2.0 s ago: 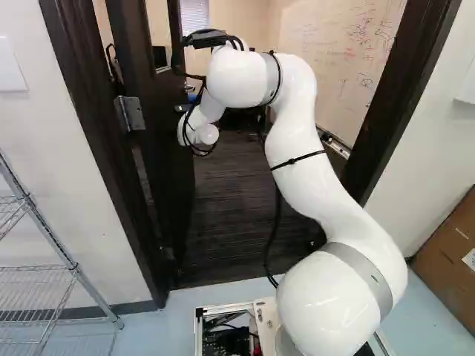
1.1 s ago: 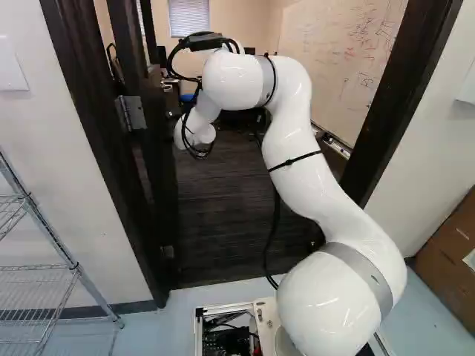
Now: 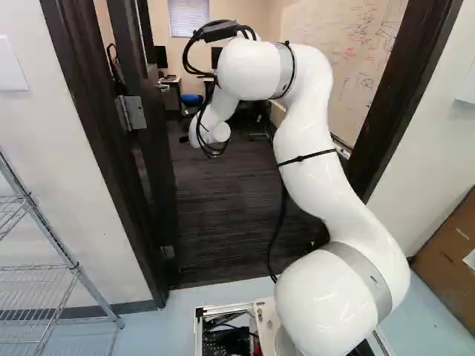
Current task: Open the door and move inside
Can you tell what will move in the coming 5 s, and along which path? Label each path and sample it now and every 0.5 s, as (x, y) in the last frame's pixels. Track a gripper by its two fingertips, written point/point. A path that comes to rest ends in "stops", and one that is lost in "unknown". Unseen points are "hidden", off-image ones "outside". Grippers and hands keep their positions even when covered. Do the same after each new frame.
robot's right gripper: (183, 138)/(205, 132) (192, 139)/(214, 132) (201, 139)/(223, 134) (211, 140)/(233, 135) (220, 141)/(243, 136) (230, 142)/(253, 137) (231, 142)/(255, 138) (232, 142)/(256, 138) (233, 142)/(258, 139) (236, 144)/(263, 142) (240, 150)/(269, 148)

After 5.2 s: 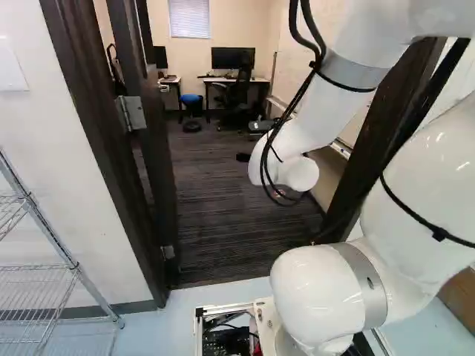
dark wooden door with window: (147, 125) (147, 125) (147, 125) (146, 126) (145, 126) (142, 130) (136, 136) (129, 142) (119, 148) (104, 155) (90, 164)
robot's right gripper: (242, 153)/(272, 151) (244, 158)/(276, 157) stops

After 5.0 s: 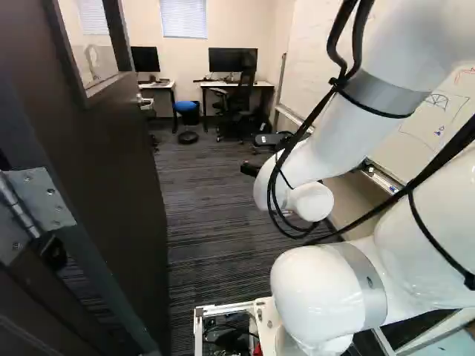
dark wooden door with window: (89, 165) (80, 178) (74, 188) (72, 190) (70, 192) (66, 195) (62, 199) (57, 212) (49, 242) (43, 282) (38, 307)

